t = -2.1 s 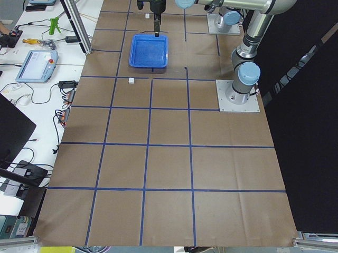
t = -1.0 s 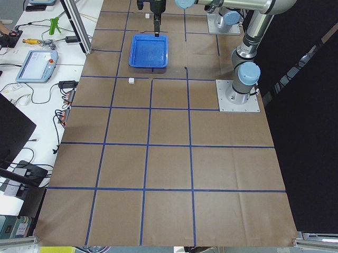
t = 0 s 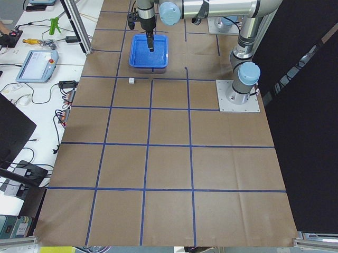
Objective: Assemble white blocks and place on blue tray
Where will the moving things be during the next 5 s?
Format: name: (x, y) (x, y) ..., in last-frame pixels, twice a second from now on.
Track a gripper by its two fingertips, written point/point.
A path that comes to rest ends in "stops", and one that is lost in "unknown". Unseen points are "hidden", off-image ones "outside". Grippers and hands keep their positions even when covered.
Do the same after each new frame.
white block: (132, 81) (132, 81) (132, 81) (131, 81) (131, 80) (131, 80) (127, 74) (130, 55) (138, 54) (146, 54) (150, 53)
robot's left gripper: (152, 51)/(152, 40) (148, 64)/(148, 54) (141, 76)/(142, 66) (135, 84)/(137, 74) (133, 85)/(134, 76) (133, 83)/(134, 78) (129, 77)/(131, 74) (133, 58)/(137, 56) (143, 52)/(148, 52) (147, 55)/(152, 55) (148, 55)/(153, 55)
robot's right gripper: outside outside outside outside (155, 8)/(144, 8) (154, 13)/(144, 13) (155, 15)/(145, 14) (155, 16)/(146, 16) (154, 16)/(148, 16) (152, 16)/(148, 15) (151, 9)/(147, 9)

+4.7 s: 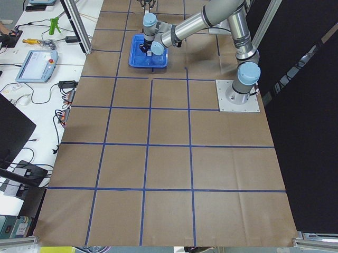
white block: (147, 12) hidden hidden hidden hidden (149, 34) (150, 39) (151, 46) (151, 49) stops
robot's left gripper: (148, 56)/(152, 55) (149, 55)/(153, 55) (148, 54)/(155, 54) (143, 49)/(156, 48) (141, 36)/(155, 34) (143, 29)/(156, 24) (146, 30)/(155, 21) (152, 31)/(155, 20) (153, 36)/(155, 26) (154, 39)/(155, 29) (153, 39)/(155, 29)
robot's right gripper: (152, 13)/(148, 13) (153, 9)/(149, 9) (157, 14)/(153, 14) (156, 15)/(152, 15) (155, 20)/(151, 20) (153, 33)/(149, 32) (152, 42)/(148, 41) (154, 48)/(150, 47) (156, 51)/(151, 50) stops

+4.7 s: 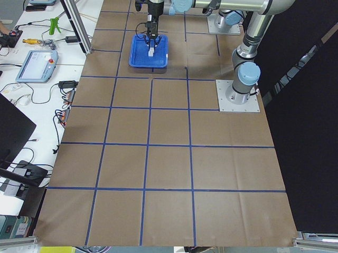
robot's right gripper: (156, 51)/(151, 51) (155, 51)/(151, 51) (154, 52)/(150, 51) (155, 52)/(150, 51) (155, 52)/(150, 51) (155, 52)/(150, 51) (157, 50)/(147, 49) (154, 44)/(143, 42) (160, 32)/(151, 30) (164, 18)/(160, 12) (167, 3)/outside

